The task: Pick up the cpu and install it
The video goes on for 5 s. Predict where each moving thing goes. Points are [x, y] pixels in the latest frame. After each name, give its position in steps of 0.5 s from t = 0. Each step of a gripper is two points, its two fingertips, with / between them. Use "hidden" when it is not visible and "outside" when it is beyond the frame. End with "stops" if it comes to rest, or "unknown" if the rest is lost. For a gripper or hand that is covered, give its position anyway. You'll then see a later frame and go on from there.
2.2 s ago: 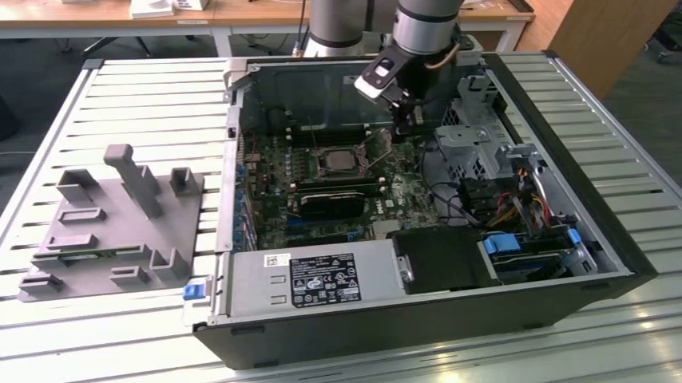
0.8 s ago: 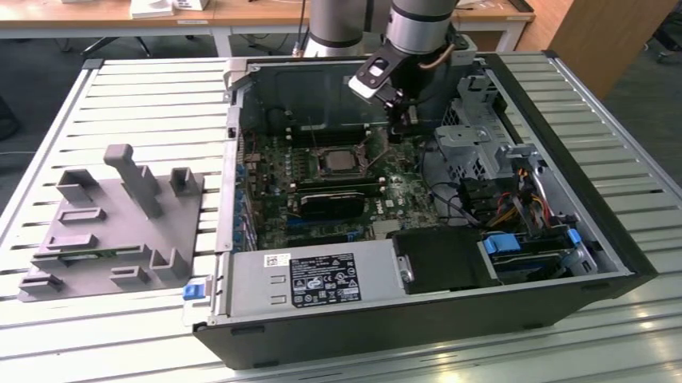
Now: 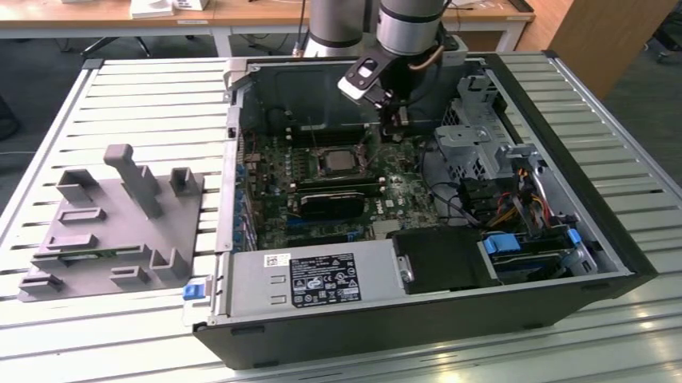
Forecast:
metal CPU socket retention bracket: [369, 146] [367, 146] [365, 145] [364, 145] [362, 145] [360, 145] [357, 145] [355, 146] stops
gripper: [384, 148]/[384, 148] [379, 149]/[379, 149] [376, 150]/[376, 149] [375, 150]/[374, 150] [373, 151]/[373, 150] [371, 151]/[371, 151] [367, 152]/[367, 152] [361, 154]/[361, 154] stops

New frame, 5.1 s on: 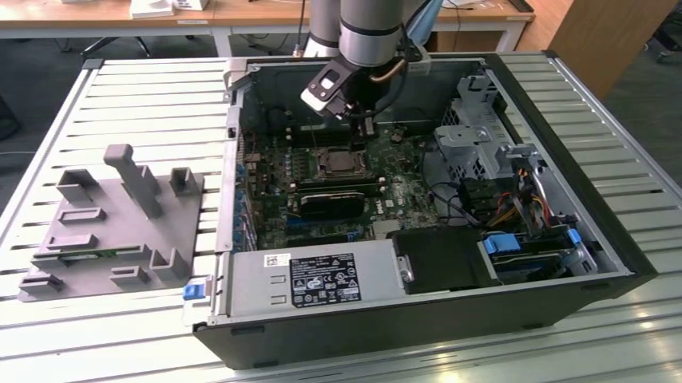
metal CPU socket retention bracket: [352, 147] [350, 148] [348, 149] [347, 151] [345, 152] [344, 153] [344, 155] [343, 156] stops
gripper: [356, 157]/[356, 156] [353, 158]/[353, 158] [349, 160]/[349, 159] [345, 161]/[345, 160] [342, 162]/[342, 161] [340, 163]/[340, 163] [338, 164]/[337, 164] [335, 165]/[335, 165] [333, 166]/[333, 166] stops

